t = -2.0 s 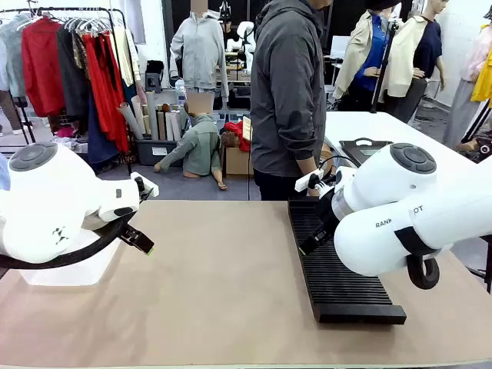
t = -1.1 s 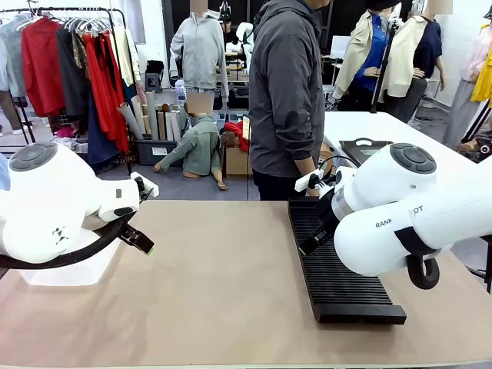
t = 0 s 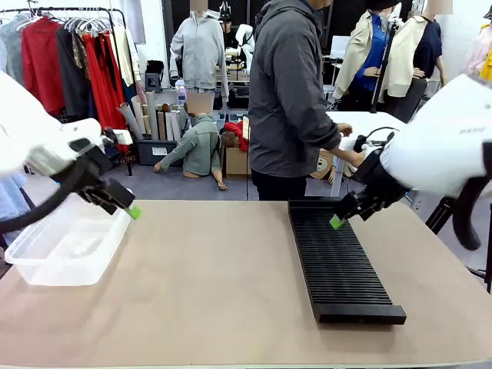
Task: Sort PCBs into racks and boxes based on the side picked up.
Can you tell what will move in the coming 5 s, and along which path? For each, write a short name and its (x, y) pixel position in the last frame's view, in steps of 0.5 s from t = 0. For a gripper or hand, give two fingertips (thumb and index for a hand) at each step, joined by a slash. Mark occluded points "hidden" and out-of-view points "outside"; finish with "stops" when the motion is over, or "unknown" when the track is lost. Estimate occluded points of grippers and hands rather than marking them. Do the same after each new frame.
large green circuit board: hidden (370, 149) (348, 147) (303, 158) (264, 166) (245, 170) (226, 175) (218, 173) (214, 163) (217, 178) (217, 176)
small green circuit board: hidden hidden hidden (328, 151) (300, 164) (282, 172) (264, 180) (255, 185) (253, 183) (247, 181) (245, 179)
black tray with handles: (374, 155) (374, 151) (357, 145) (318, 153) (283, 164) (263, 171) (243, 178) (234, 184) (231, 183) (224, 182) (222, 180)
hand on the left: (370, 158)/(371, 165) (370, 157)/(369, 166) (343, 155)/(338, 165) (280, 157)/(274, 165) (239, 160)/(231, 168) (230, 165)/(219, 170) (221, 169)/(207, 173) (218, 167)/(204, 168) (213, 156)/(202, 160) (215, 168)/(203, 171) (215, 165)/(202, 169)
hand on the right: (346, 135)/(352, 131) (350, 137)/(357, 135) (344, 130)/(352, 131) (331, 138)/(341, 143) (310, 154)/(324, 160) (296, 163)/(309, 169) (282, 171)/(294, 178) (274, 177)/(288, 184) (271, 174)/(284, 181) (264, 171)/(277, 177) (262, 169)/(275, 174)
robot's left gripper: (137, 217)/(115, 211) (125, 186)/(112, 197) (102, 159)/(97, 185) (59, 166)/(61, 198) (33, 146)/(43, 180) stops
robot's right gripper: (360, 218)/(333, 225) (359, 206)/(338, 196) (365, 197)/(359, 171) (382, 196)/(387, 165) (390, 187)/(402, 154) (390, 188)/(401, 155) (390, 188)/(401, 155) (390, 188)/(401, 155) (390, 188)/(401, 155) (390, 188)/(401, 155) (381, 190)/(391, 158)

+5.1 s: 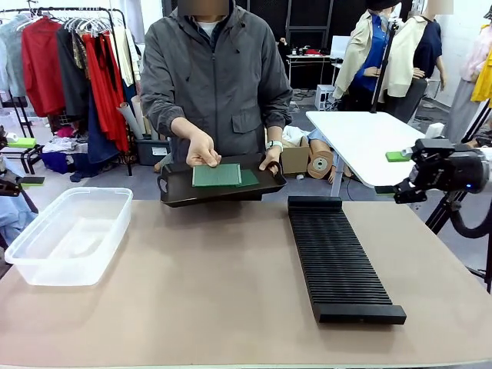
large green circuit board: (217, 175) (213, 176) (214, 177) (222, 179) (228, 177) (228, 176) (230, 177) (233, 180) (236, 182) stops
hand on the left: (214, 165)/(202, 168) (212, 165)/(200, 168) (213, 166)/(201, 170) (222, 168)/(210, 171) (228, 166)/(215, 169) (229, 165)/(216, 168) (231, 167)/(218, 170) (234, 170)/(221, 172) stops
hand on the right: (261, 168)/(274, 174) (260, 170)/(273, 175) (261, 171)/(275, 177) (267, 173)/(280, 179) (271, 173)/(284, 180) stops
robot's right gripper: (375, 190)/(385, 158) (353, 178)/(360, 148) (333, 181)/(339, 152) (315, 177)/(323, 148) (296, 184)/(301, 156) (277, 187)/(280, 159) (264, 188)/(266, 161) (254, 186)/(255, 159) (249, 186)/(250, 158) (243, 185)/(243, 167) (242, 182)/(241, 178)

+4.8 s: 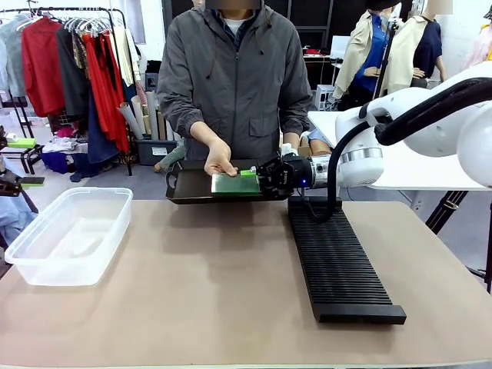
large green circuit board: (235, 184) (236, 182) (237, 184) (237, 184) (237, 184) (237, 184) (237, 184) (237, 184) (239, 184) (254, 183) (282, 181)
black tray with handles: (228, 181) (228, 181) (228, 181) (229, 182) (227, 183) (219, 183) (214, 180) (213, 179) (214, 179) stops
hand on the left: (234, 174)/(222, 176) (234, 174)/(222, 175) (235, 175)/(223, 177) (235, 174)/(222, 176) (222, 171)/(212, 175) (184, 169)/(177, 174) (162, 175)/(157, 180) (158, 179)/(156, 185) (159, 178)/(157, 184) (161, 175)/(158, 181) (163, 173)/(160, 180)
hand on the right: (271, 175)/(284, 181) (271, 175)/(284, 181) (271, 175)/(284, 181) (271, 175)/(284, 182) (270, 175)/(282, 182) (264, 175)/(276, 182) (258, 172)/(271, 179) (255, 171)/(269, 177) (255, 171)/(269, 178) (258, 171)/(272, 178) (261, 172)/(275, 178)
robot's right gripper: (242, 184)/(242, 174) (242, 180)/(242, 180) (242, 182)/(242, 181) (243, 182)/(243, 181) (243, 182)/(243, 181) (243, 182)/(243, 181) (243, 182)/(243, 181) (243, 182)/(243, 181) (243, 182)/(243, 181) (259, 180)/(259, 179) (288, 179)/(289, 179)

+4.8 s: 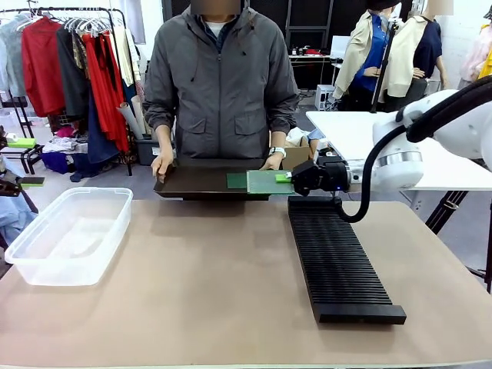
large green circuit board: (271, 182) (297, 179) (315, 179) (325, 180) (329, 186) (329, 199) (328, 211) (327, 216) stops
hand on the right: (260, 171)/(274, 178) (263, 173)/(276, 180) (266, 175)/(278, 181) (265, 175)/(277, 181) (262, 175)/(274, 182) (261, 174)/(276, 180) (248, 171)/(270, 180) (232, 175)/(256, 184) (235, 178)/(257, 184) stops
robot's right gripper: (276, 180)/(276, 180) (304, 176)/(305, 176) (325, 175)/(326, 175) (333, 178)/(333, 178) (336, 182)/(336, 182) (336, 198)/(336, 198) (335, 210)/(335, 210) (334, 214)/(334, 214) stops

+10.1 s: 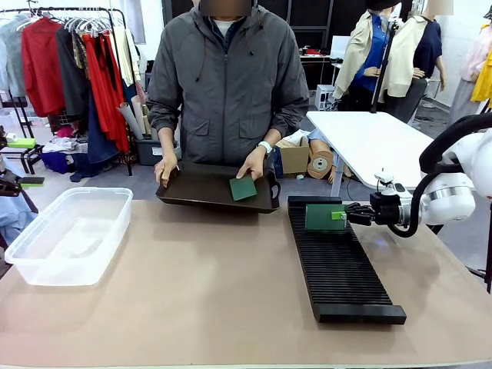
robot's right gripper: (333, 215)/(333, 216) (333, 216)/(333, 216) (332, 216)/(332, 217) (332, 217)/(333, 217) (332, 217)/(332, 217) (330, 219)/(331, 219) (331, 219)/(331, 219) (331, 219)/(331, 220) (331, 216)/(335, 222) (334, 212)/(341, 222) (334, 212)/(341, 223)

